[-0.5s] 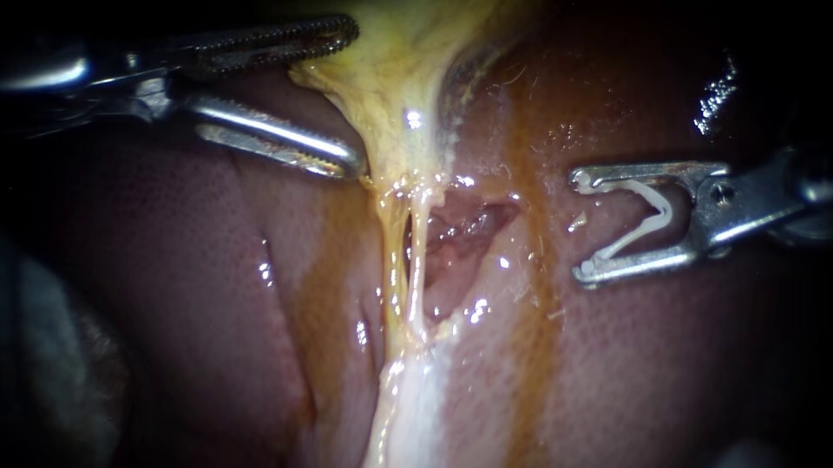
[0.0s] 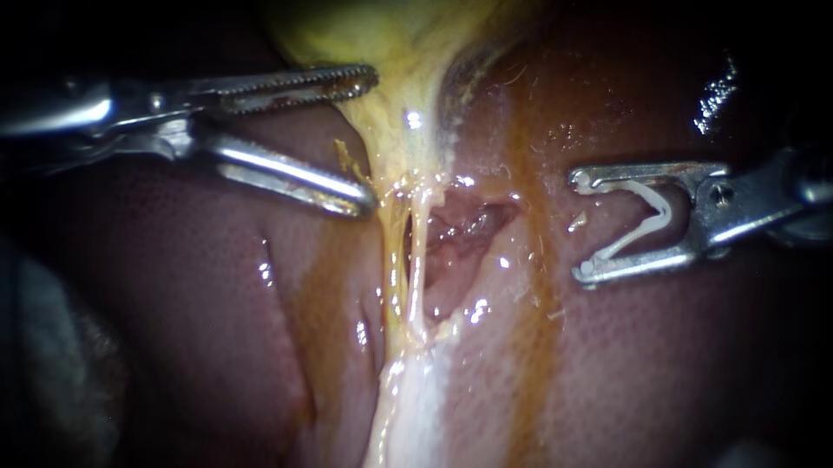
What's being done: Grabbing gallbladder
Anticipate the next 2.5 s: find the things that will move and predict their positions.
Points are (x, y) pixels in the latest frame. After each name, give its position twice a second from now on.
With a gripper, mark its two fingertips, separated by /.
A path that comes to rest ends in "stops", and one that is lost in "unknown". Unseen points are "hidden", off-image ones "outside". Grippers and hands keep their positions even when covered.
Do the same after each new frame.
yellow-green gallbladder: (406, 65) (406, 65) (407, 68) (405, 69) (400, 62) (391, 49)
left gripper: (374, 78)/(372, 205) (385, 142)/(374, 254) (394, 192)/(393, 208) (376, 190)/(374, 203) (357, 153)/(354, 169) (335, 118)/(331, 133)

